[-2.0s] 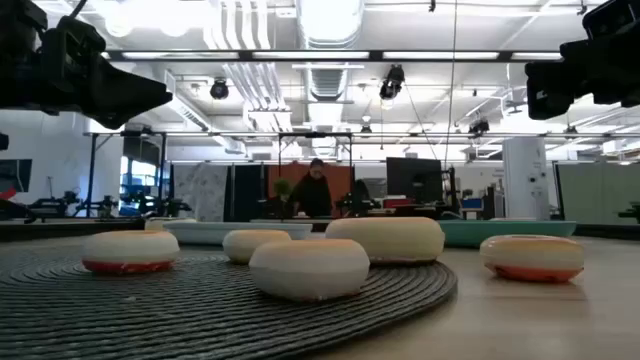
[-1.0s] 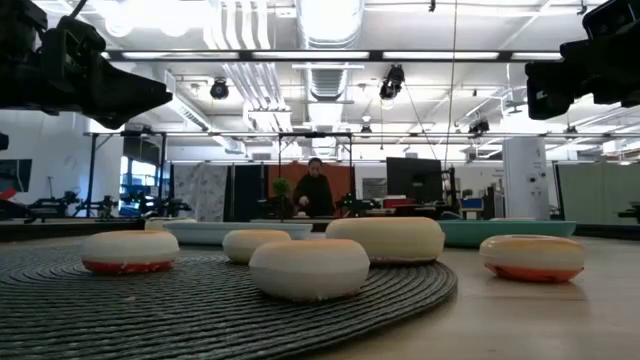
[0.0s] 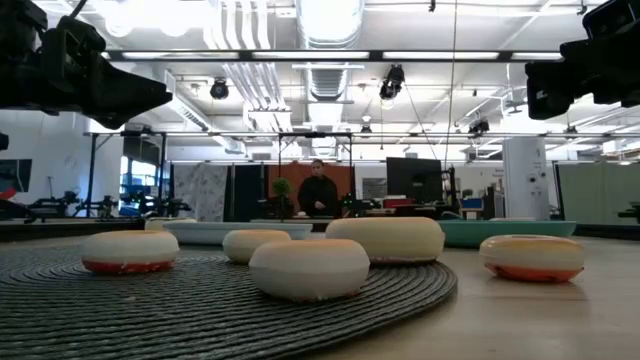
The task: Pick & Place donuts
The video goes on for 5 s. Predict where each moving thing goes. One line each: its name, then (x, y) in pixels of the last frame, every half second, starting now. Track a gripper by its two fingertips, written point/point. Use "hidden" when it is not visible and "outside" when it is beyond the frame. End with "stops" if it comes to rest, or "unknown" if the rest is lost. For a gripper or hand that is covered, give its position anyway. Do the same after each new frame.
robot's right gripper: (559, 54)/(529, 70) (559, 54)/(529, 70) (559, 54)/(529, 70) (549, 24)/(530, 59) (506, 44)/(499, 74) (532, 75)/(537, 108) outside outside outside outside (542, 149)/(543, 150)

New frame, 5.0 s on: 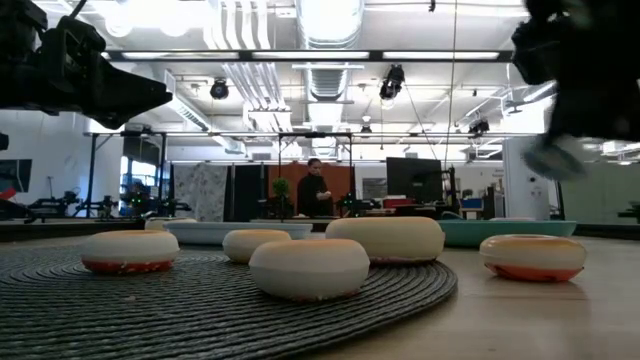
blue-iced donut: (553, 161) (433, 112) (391, 95) hidden hidden hidden hidden hidden hidden hidden hidden
robot's left gripper: (168, 106)/(164, 101) (169, 105)/(166, 106) (170, 100)/(170, 84) (176, 73)/(174, 56) (225, 55)/(222, 36) outside outside outside outside outside outside
robot's right gripper: (542, 149)/(543, 150) (421, 104)/(422, 104) (373, 90)/(374, 91) (306, 17)/(306, 18) outside outside outside outside outside outside outside

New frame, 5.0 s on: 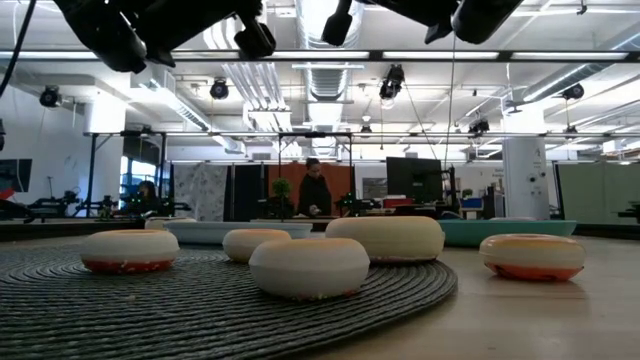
blue-iced donut: hidden (300, 17) (281, 89) (261, 161) (246, 219) hidden hidden hidden hidden hidden hidden
orange-iced donut: (532, 258) (532, 258) (532, 258) (532, 258) (532, 258) (532, 258) (532, 258) (532, 258) (532, 258) (494, 218) (430, 151)
robot's left gripper: outside (302, 20)/(302, 19) (305, 121)/(305, 120) (254, 203)/(254, 202) (245, 225)/(249, 221) (229, 217)/(237, 212) (224, 140)/(219, 135) (139, 146)/(126, 143) stops
robot's right gripper: outside (334, 20)/(340, 46) (403, 60)/(418, 82) (410, 68)/(425, 89) (410, 71)/(424, 91) (410, 72)/(425, 92) (429, 66)/(427, 87) (523, 143)/(485, 161) (632, 146)/(565, 163) (617, 222)/(554, 218) (581, 277)/(548, 267)

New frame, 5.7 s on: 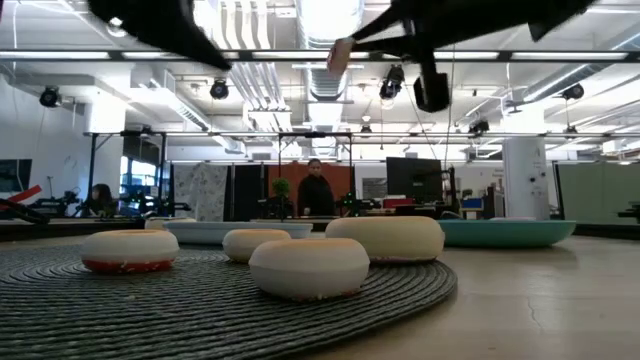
orange-iced donut: (340, 57) (314, 51) (303, 51) (299, 54) (294, 61) (289, 69) (234, 150) (203, 212) (192, 218) (174, 223) (171, 224)
light blue plate: (237, 233) (237, 233) (237, 233) (237, 233) (237, 233) (237, 233) (237, 233) (235, 233) (230, 233) (216, 233) (213, 233)
robot's left gripper: (228, 62)/(226, 63) (274, 43)/(281, 43) (285, 54)/(293, 55) (289, 66)/(297, 69) (291, 68)/(292, 69) (283, 84)/(283, 84) (207, 171)/(207, 171) (189, 233)/(189, 233) (181, 222)/(176, 227) (164, 202)/(153, 206) (146, 135)/(130, 132)
robot's right gripper: (342, 47)/(342, 48) (314, 37)/(314, 38) (306, 48)/(306, 49) (301, 47)/(301, 48) (300, 56)/(300, 57) (297, 58)/(296, 68) (340, 63)/(354, 98) (376, 49)/(390, 81) (377, 55)/(392, 86) (378, 56)/(394, 88) (409, 45)/(409, 90)

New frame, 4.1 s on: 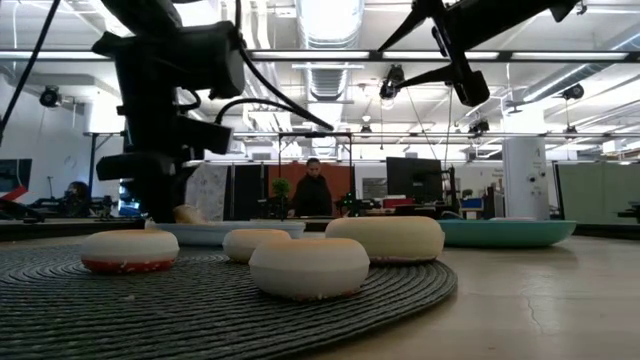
orange-iced donut: (188, 219) (171, 224) stops
pale donut with sprinkles: (309, 269) (309, 269) (309, 269) (309, 269) (308, 263) (305, 249) hidden hidden (239, 20) (231, 30) (230, 33)
light blue plate: (228, 233) (213, 233) stops
robot's left gripper: (178, 222)/(171, 230) (159, 191)/(148, 193) (139, 131)/(122, 129) (138, 114)/(123, 113) (142, 112)/(131, 110) (142, 112)/(131, 111) (151, 106)/(141, 104) (183, 24)/(183, 21) (204, 26)/(208, 29) (214, 34)/(221, 37) (219, 34)/(225, 34)
robot's right gripper: (377, 55)/(392, 87) (381, 57)/(396, 90) (421, 49)/(417, 96) (420, 134)/(379, 150) (336, 236)/(315, 219) (312, 256)/(310, 250) (236, 51)/(236, 51) outside (254, 17)/(254, 17) (240, 23)/(240, 23) (240, 27)/(240, 27)

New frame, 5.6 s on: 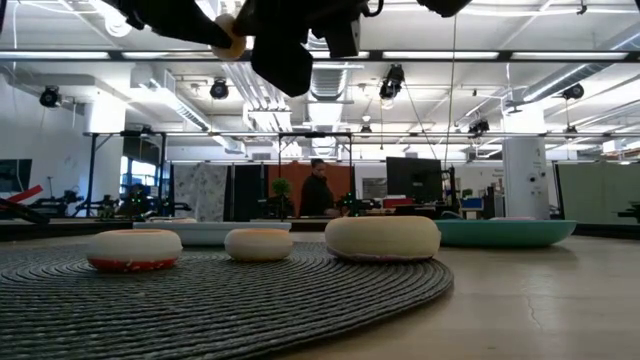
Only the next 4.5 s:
pale donut with sprinkles: (228, 37) (207, 112) (185, 187) (178, 212) (172, 223) stops
robot's left gripper: (225, 38)/(228, 40) (185, 112)/(185, 113) (170, 201)/(170, 201) (177, 217)/(176, 218) (165, 205)/(155, 211) (153, 102)/(139, 99) (128, 76)/(115, 69) (133, 74)/(121, 68) (135, 77)/(124, 73) (138, 75)/(129, 71)
robot's right gripper: (236, 28)/(235, 30) (253, 28)/(265, 59) outside/(332, 26) (318, 10)/(335, 39) (316, 8)/(334, 38) outside/(320, 43) (269, 173)/(279, 172) (238, 209)/(249, 205) (256, 242)/(263, 237) (231, 233)/(232, 233)

